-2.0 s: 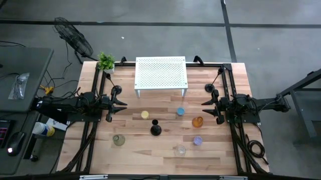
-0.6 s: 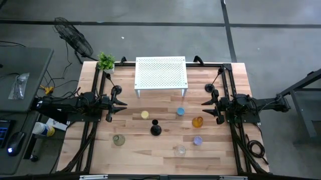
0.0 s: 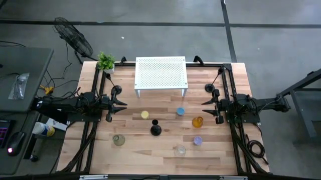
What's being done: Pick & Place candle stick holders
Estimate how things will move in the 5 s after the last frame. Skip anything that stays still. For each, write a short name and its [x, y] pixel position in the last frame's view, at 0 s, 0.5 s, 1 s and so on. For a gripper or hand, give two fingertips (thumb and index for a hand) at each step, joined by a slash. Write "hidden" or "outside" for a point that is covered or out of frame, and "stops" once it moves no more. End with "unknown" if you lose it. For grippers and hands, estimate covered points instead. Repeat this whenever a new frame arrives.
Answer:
robot's right gripper: [202, 110]/[202, 105] [201, 103]/[201, 98] [199, 103]/[200, 99] [196, 106]/[196, 102] [190, 112]/[190, 108] [183, 110]/[186, 108] [183, 111]/[187, 110] [182, 112]/[186, 111] [183, 110]/[186, 110] [184, 112]/[185, 111] [183, 113]/[184, 113]

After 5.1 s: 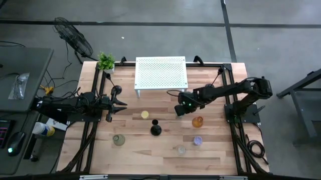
blue glass candle holder: [180, 112] [177, 102] [178, 85] [177, 71] [173, 60] [173, 57] [176, 59] [177, 60] stops
human hand: outside outside outside outside [189, 179]/[203, 177] [188, 176]/[200, 170] [186, 171]/[195, 160] [185, 169]/[192, 157] stops
robot's right gripper: [183, 112]/[183, 112] [182, 99]/[182, 99] [181, 81]/[181, 81] [183, 66]/[183, 66] [177, 57]/[177, 57] [180, 57]/[180, 57] [181, 58]/[181, 58] stops

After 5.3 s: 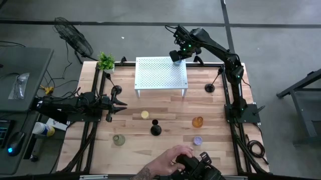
robot's right gripper: [181, 59]/[181, 59] [180, 60]/[181, 59] [179, 59]/[182, 58] [183, 61]/[185, 59] [183, 70]/[185, 68] [192, 88]/[194, 86] [211, 111]/[213, 109] [212, 127]/[214, 126] [206, 137]/[208, 136] [201, 141]/[204, 140] [200, 140]/[203, 139]

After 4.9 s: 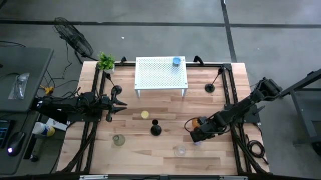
purple glass candle holder: [198, 141] [198, 141] [198, 141] [197, 141] [194, 134] [191, 127] [181, 107] [168, 85] [159, 66] [159, 59] [161, 59]
robot's right gripper: [200, 140]/[203, 139] [199, 142]/[202, 141] [200, 142]/[202, 141] [201, 142]/[201, 142] [202, 140]/[202, 140] [197, 125]/[197, 125] [186, 105]/[186, 105] [174, 83]/[174, 83] [166, 63]/[166, 63] [166, 57]/[166, 57] [166, 59]/[166, 59]

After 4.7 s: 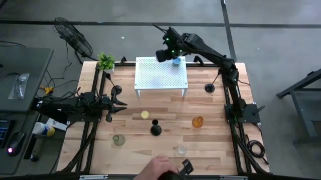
purple glass candle holder: [160, 58] [161, 59] [162, 60] [163, 61] [164, 62] [164, 63] [165, 64] hidden [165, 64] stops
human hand: [160, 179]/[177, 172] [163, 179]/[176, 168] [166, 178]/[176, 165] [167, 178]/[176, 164] [167, 177]/[176, 163] [168, 178]/[177, 164] [167, 179]/[178, 172] outside outside outside outside
robot's right gripper: [165, 58]/[165, 58] [168, 58]/[168, 58] [167, 60]/[167, 60] [167, 60]/[167, 60] [168, 60]/[168, 60] [168, 60]/[168, 60] [165, 58]/[166, 58] [166, 66]/[166, 66] [166, 70]/[166, 70] [168, 73]/[168, 73] [166, 71]/[166, 71]

